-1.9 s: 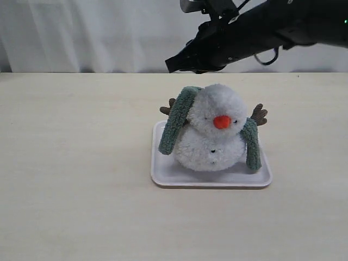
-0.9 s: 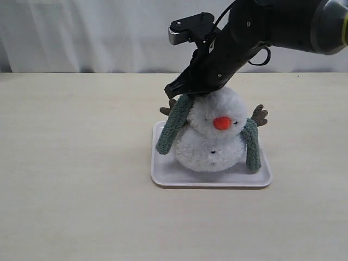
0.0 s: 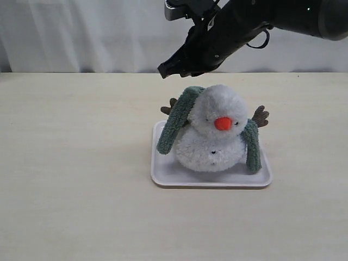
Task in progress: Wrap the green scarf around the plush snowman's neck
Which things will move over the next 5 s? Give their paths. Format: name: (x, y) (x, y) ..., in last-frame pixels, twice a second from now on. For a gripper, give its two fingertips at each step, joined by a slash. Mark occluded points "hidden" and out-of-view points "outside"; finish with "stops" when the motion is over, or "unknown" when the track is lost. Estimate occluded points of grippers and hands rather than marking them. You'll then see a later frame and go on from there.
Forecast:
green scarf: (209, 129) (207, 133) (206, 135) (206, 135) (207, 136) (208, 136) (208, 135) (208, 134) (208, 133) stops
robot's right gripper: (181, 73)/(183, 73) (183, 97)/(185, 97) (187, 102)/(188, 101) (188, 99)/(190, 98) (182, 86)/(184, 85) (187, 108)/(189, 107) (182, 123)/(183, 122) (179, 95)/(184, 92) (176, 136)/(195, 129) (142, 181)/(174, 171) (139, 179)/(169, 175)

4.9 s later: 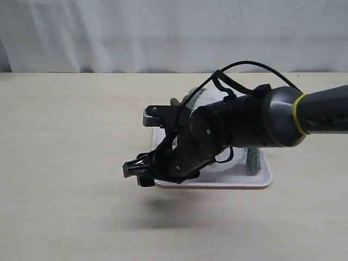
robot's right gripper: (140, 180)/(170, 175) (136, 173)/(166, 169) (140, 172)/(169, 167) (147, 170)/(175, 164) (145, 159)/(173, 154) (144, 160)/(171, 158) (157, 157)/(159, 157) (174, 157)/(177, 156) (142, 163)/(172, 160) (138, 162)/(167, 160) (142, 152)/(170, 151)

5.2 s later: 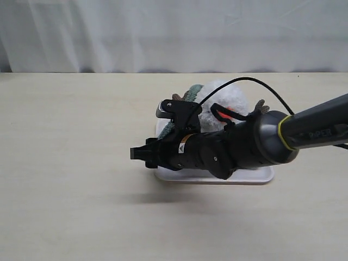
green scarf: (209, 127) (210, 126) (210, 125) (210, 125) (209, 125) (209, 125) (209, 126) (212, 127) (217, 129) (217, 130) (214, 132)
robot's right gripper: (144, 153)/(168, 153) (156, 158)/(158, 158) (140, 173)/(150, 146) (164, 159)/(151, 130) (179, 157)/(166, 132) (163, 138)/(155, 117) (158, 125)/(158, 123) (171, 123)/(171, 121) (180, 165)/(180, 163) (177, 166)/(181, 137) (183, 141)/(196, 122)

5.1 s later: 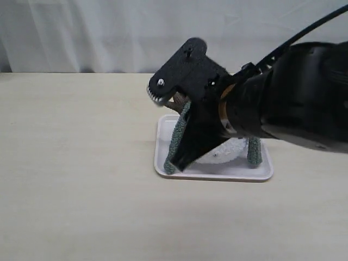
green scarf: (213, 132) (213, 133) (214, 133) (214, 133) (214, 133) (215, 133) (216, 134) (216, 134) (217, 134) (223, 136) (222, 141)
robot's right gripper: (189, 120)/(193, 115) (191, 90)/(193, 90) (189, 106)/(191, 106) (189, 106)/(191, 105) (186, 103)/(188, 103) (196, 114)/(198, 113) (210, 90)/(231, 80) (247, 145)/(269, 137) (256, 146)/(262, 144) (267, 159)/(269, 158) (257, 183)/(259, 182)

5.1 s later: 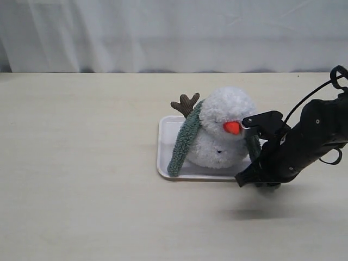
green scarf: (222, 142) (217, 141) (213, 140) (213, 144) (213, 144) (213, 144) (215, 145) (218, 147) (224, 147) stops
robot's right gripper: (256, 181)/(258, 180) (248, 159)/(259, 156) (223, 167)/(239, 162) (190, 166)/(207, 159) (167, 180)/(192, 174) (166, 170)/(189, 167) (176, 171)/(179, 170) (180, 183)/(182, 182) (218, 181)/(220, 180) (219, 186)/(221, 185) (211, 182)/(222, 176)

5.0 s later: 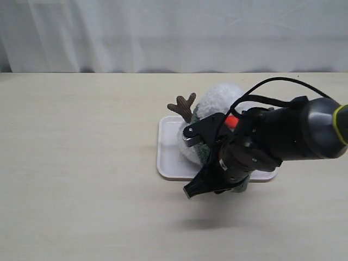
robot's right gripper: (211, 182)/(222, 176) (208, 184)/(233, 173) (235, 151)/(238, 150) (281, 129)/(283, 128) outside outside outside outside stops

